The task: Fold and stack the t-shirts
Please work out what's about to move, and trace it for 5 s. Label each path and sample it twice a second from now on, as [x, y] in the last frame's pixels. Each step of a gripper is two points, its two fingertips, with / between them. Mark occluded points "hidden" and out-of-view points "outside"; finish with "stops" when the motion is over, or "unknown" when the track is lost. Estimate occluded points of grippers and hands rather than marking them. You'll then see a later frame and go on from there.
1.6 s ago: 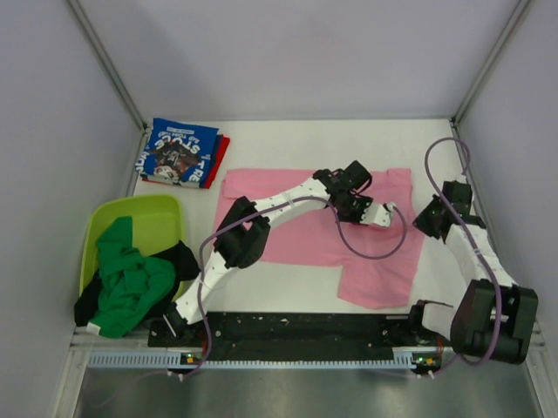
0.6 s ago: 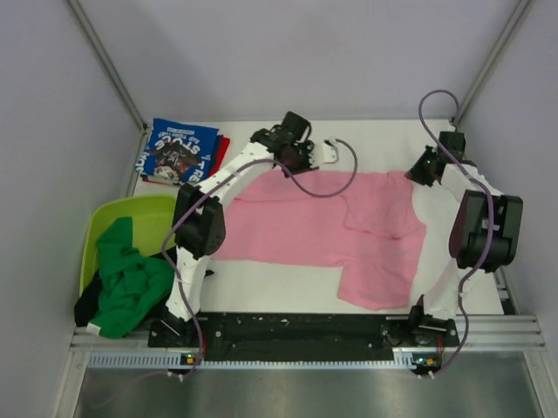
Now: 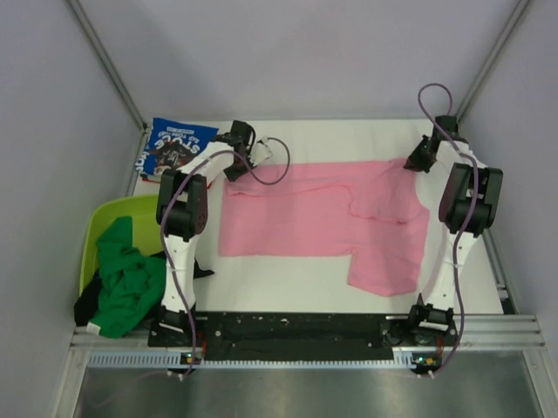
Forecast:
pink t-shirt: [334, 218] [334, 217] [333, 217] [333, 217] [332, 215] [328, 203] [322, 195] [321, 192] stops
robot's left gripper: [228, 175]/[231, 180] [230, 159]/[241, 182] [220, 247]/[221, 268] [224, 244]/[226, 257] [225, 246]/[225, 246] [226, 217]/[226, 217] [224, 207]/[224, 207] [221, 205]/[221, 205] [215, 188]/[220, 195] [221, 190]/[225, 194] [220, 212]/[223, 216]
robot's right gripper: [405, 167]/[406, 168] [400, 148]/[420, 152] [380, 274]/[388, 251] [395, 294]/[395, 280] [393, 275]/[393, 274] [392, 217]/[392, 216] [389, 179]/[389, 178] [392, 165]/[392, 164] [393, 160]/[399, 151] [402, 153]/[409, 152] [410, 201]/[411, 202]

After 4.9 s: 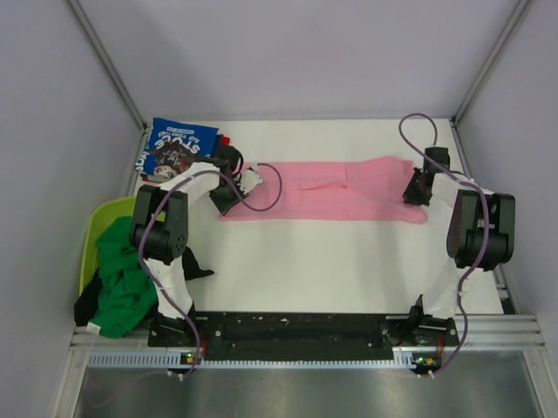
pink t-shirt: [324, 189] [324, 191] [324, 194] [324, 196] [324, 196] [310, 191] [306, 197] [303, 204] [304, 209] [304, 212] [304, 207]
robot's left gripper: [222, 209]/[225, 214] [218, 213]/[221, 218] [217, 214]/[220, 219] [220, 186]/[226, 197] [227, 198]/[231, 204] [232, 244]/[234, 253] [222, 204]/[227, 211] [254, 256]/[254, 266] [264, 257]/[259, 277] [265, 279]/[259, 296] [264, 285]/[264, 285]
robot's right gripper: [406, 201]/[407, 202] [427, 198]/[429, 199] [417, 228]/[417, 228] [429, 204]/[430, 204] [406, 211]/[407, 211] [380, 147]/[381, 147] [377, 165]/[378, 166] [338, 146]/[339, 147] [337, 160]/[353, 153] [331, 292]/[323, 263] [327, 301]/[326, 298]

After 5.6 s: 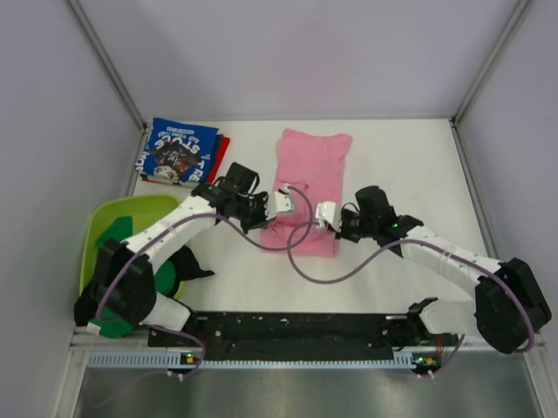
pink t-shirt: [307, 194] [307, 186] [307, 186] [307, 185] [308, 185] [308, 187] [300, 217] [299, 231] [301, 218] stops
robot's left gripper: [266, 227]/[266, 227] [271, 186]/[271, 186] [270, 184]/[272, 186] [261, 166]/[266, 176] [268, 221]/[267, 237] [268, 228]/[268, 228] [250, 267]/[250, 267] [256, 229]/[256, 229] [262, 193]/[262, 193] [259, 186]/[263, 189] [264, 188]/[268, 191]
robot's right gripper: [332, 229]/[333, 228] [334, 192]/[334, 191] [335, 192]/[338, 186] [341, 182]/[352, 165] [330, 243]/[329, 223] [331, 233]/[330, 232] [329, 267]/[328, 266] [335, 233]/[335, 232] [333, 192]/[333, 192] [337, 191]/[342, 185] [331, 178]/[335, 176]

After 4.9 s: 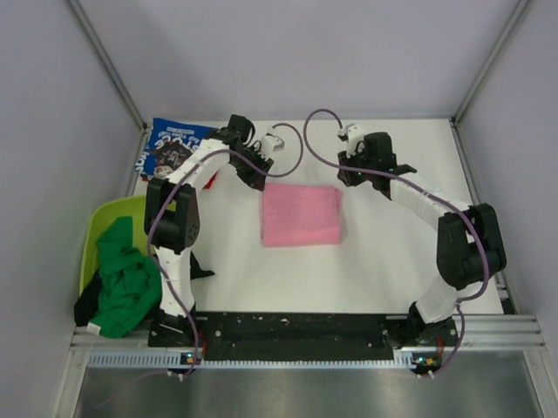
pink t-shirt: [301, 214] [301, 213] [302, 212] [305, 217] [309, 216] [308, 214] [278, 189] [236, 168] [208, 159] [187, 152] [183, 157]
robot's left gripper: [260, 186]/[264, 190] [270, 187]/[274, 189] [266, 186]/[271, 190] [269, 232]/[272, 235] [266, 212]/[276, 219] [285, 214]/[286, 214] [263, 190]/[263, 190] [215, 156]/[215, 156] [181, 136]/[181, 136] [152, 136]/[152, 136] [131, 144]/[157, 157]
robot's right gripper: [338, 177]/[342, 174] [325, 190]/[328, 190] [321, 194]/[325, 193] [333, 237]/[335, 237] [345, 227]/[363, 228] [347, 220]/[374, 223] [354, 221]/[382, 222] [359, 224]/[388, 223] [362, 224]/[392, 223] stops

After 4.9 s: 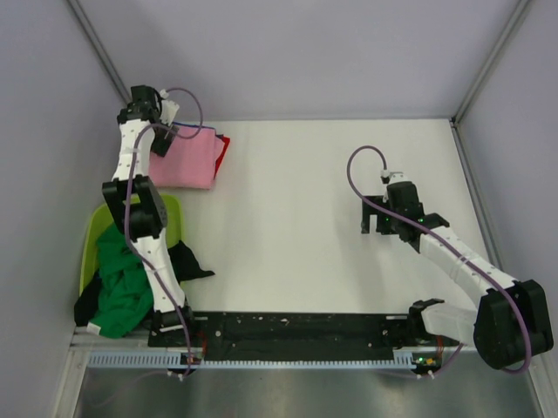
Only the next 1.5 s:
robot's left gripper: [138, 145]/[159, 155] [151, 142]/[177, 158] [222, 206]/[240, 226] [220, 217]/[242, 233]
robot's right gripper: [364, 224]/[394, 223] [364, 224]/[394, 223] [368, 220]/[399, 220] [379, 224]/[410, 226]

